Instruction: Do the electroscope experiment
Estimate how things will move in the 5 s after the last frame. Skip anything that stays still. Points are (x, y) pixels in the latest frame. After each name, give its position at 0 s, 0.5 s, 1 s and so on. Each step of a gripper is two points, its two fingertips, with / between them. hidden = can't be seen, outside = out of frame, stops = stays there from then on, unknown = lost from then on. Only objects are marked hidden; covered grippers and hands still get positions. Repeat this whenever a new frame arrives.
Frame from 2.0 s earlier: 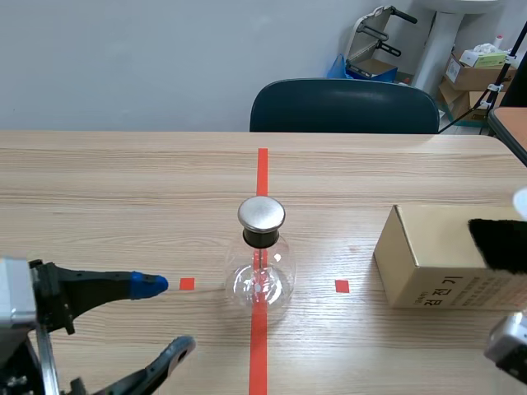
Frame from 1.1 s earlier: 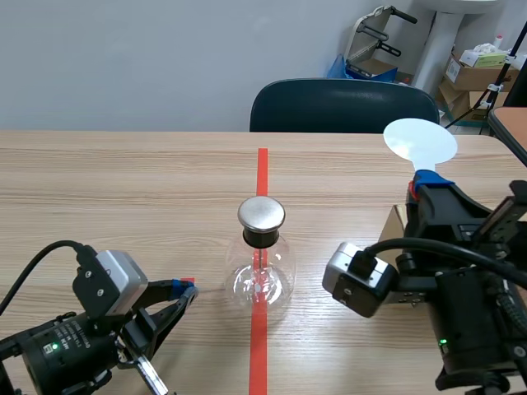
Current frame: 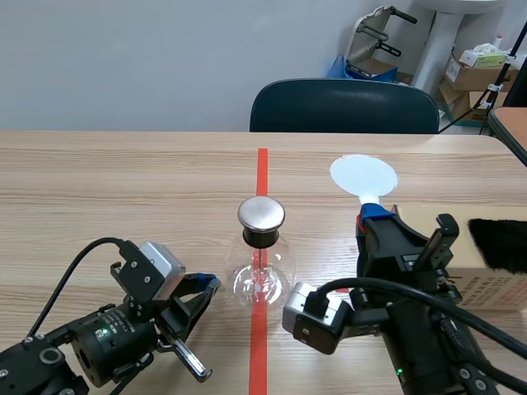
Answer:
white paddle with red-taped handle: (366, 188) (366, 187) (366, 187) (366, 187) (366, 187) (365, 187) (365, 188) (365, 189) (364, 192) (334, 196) (269, 216)
robot's right gripper: (367, 218)/(367, 217) (367, 218)/(367, 217) (367, 218)/(367, 217) (367, 218)/(367, 217) (367, 218)/(367, 217) (365, 218)/(366, 217) (365, 218)/(366, 217) (365, 218)/(366, 217) (366, 219)/(366, 218) (334, 227)/(335, 226) (284, 249)/(284, 248)

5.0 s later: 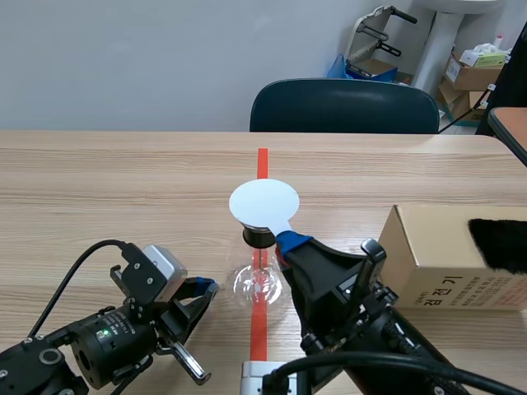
white paddle with red-taped handle: (269, 216) (319, 201) (369, 193) (308, 201) (297, 204) (287, 207) (326, 201) (364, 195) (395, 190) stops
robot's right gripper: (284, 249)/(284, 248) (338, 227)/(338, 226) (379, 220)/(379, 219) (299, 241)/(299, 240) (274, 256)/(274, 255) (303, 239)/(303, 238) (386, 219)/(386, 218) (392, 218)/(393, 217) stops

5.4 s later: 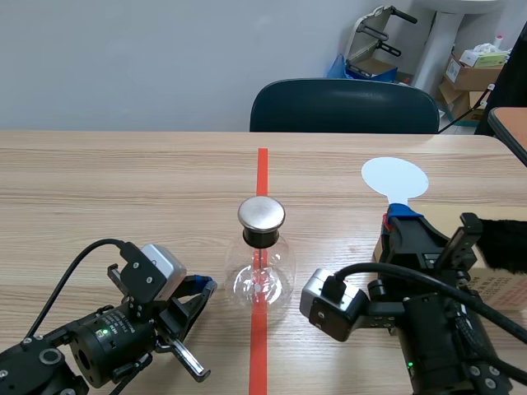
white paddle with red-taped handle: (395, 190) (348, 197) (301, 203) (291, 207) (280, 211) (272, 215) (272, 215) (272, 215) (272, 215) (272, 215) (289, 208)
robot's right gripper: (392, 218)/(393, 217) (392, 218)/(393, 217) (312, 235)/(313, 234) (286, 248)/(286, 247) stops

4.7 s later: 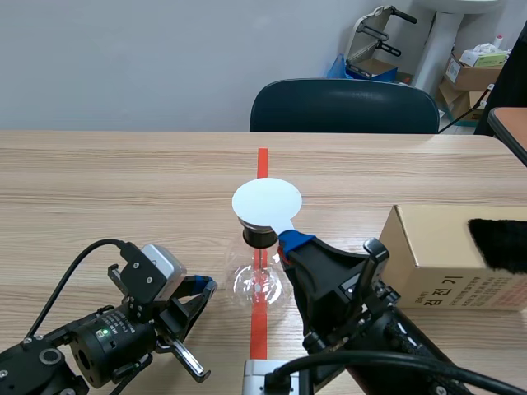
white paddle with red-taped handle: (272, 215) (300, 204) (385, 190) (332, 202) (279, 215) (265, 219) (333, 198) (402, 191) (342, 194) (268, 217) (267, 217)
robot's right gripper: (286, 248)/(286, 247) (309, 237)/(309, 236) (382, 219)/(382, 218) (366, 221)/(366, 220) (290, 247)/(290, 246) (279, 253)/(279, 252) (332, 228)/(332, 227) (398, 218)/(398, 217) (343, 225)/(344, 224) (283, 250)/(283, 249) (282, 251)/(282, 250)

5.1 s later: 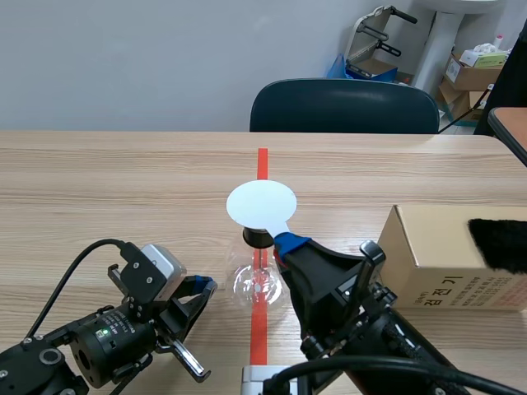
white paddle with red-taped handle: (267, 217) (351, 196) (374, 191) (383, 191) (389, 193) (386, 200) (386, 196) (408, 189) (441, 214) (445, 256) (443, 266)
robot's left gripper: (213, 284)/(213, 284) (213, 284)/(213, 284) (213, 284)/(213, 284) (213, 284)/(213, 284) (213, 284)/(213, 284) (213, 284)/(213, 284) (213, 281)/(215, 282) (194, 271)/(206, 283) (189, 299)/(210, 330) (181, 277)/(216, 339) (175, 275)/(210, 359)
robot's right gripper: (282, 251)/(282, 250) (354, 223)/(355, 222) (387, 219)/(387, 218) (387, 219)/(387, 218) (385, 222)/(386, 221) (384, 227)/(384, 226) (384, 226)/(384, 225) (396, 212)/(396, 211) (467, 235)/(468, 234) (456, 286)/(457, 285) (452, 299)/(453, 298)

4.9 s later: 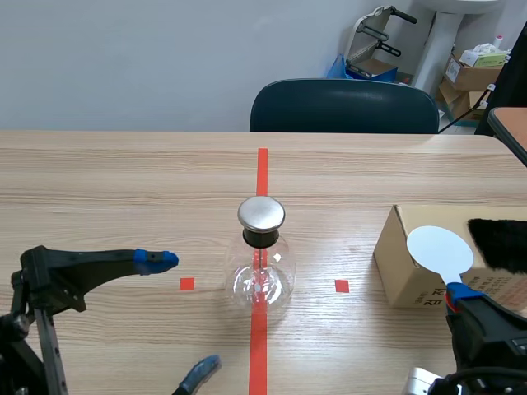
robot's left gripper: (175, 269)/(211, 351) (164, 310)/outside (168, 327)/outside (155, 298)/(182, 386) (155, 298)/(182, 386) (155, 298)/(182, 386) (155, 298)/(182, 386) (155, 298)/(182, 384) (155, 299)/(182, 385) (155, 299)/(182, 385) (154, 296)/(182, 380)
robot's right gripper: (453, 297)/(454, 297) (442, 319)/(462, 276) (439, 325)/(467, 267) (439, 325)/(467, 267) (439, 325)/(467, 267) (439, 325)/(467, 267) (439, 325)/(467, 267) (439, 325)/(467, 267) (439, 325)/(467, 267) (439, 325)/(467, 267) (441, 326)/(473, 267)

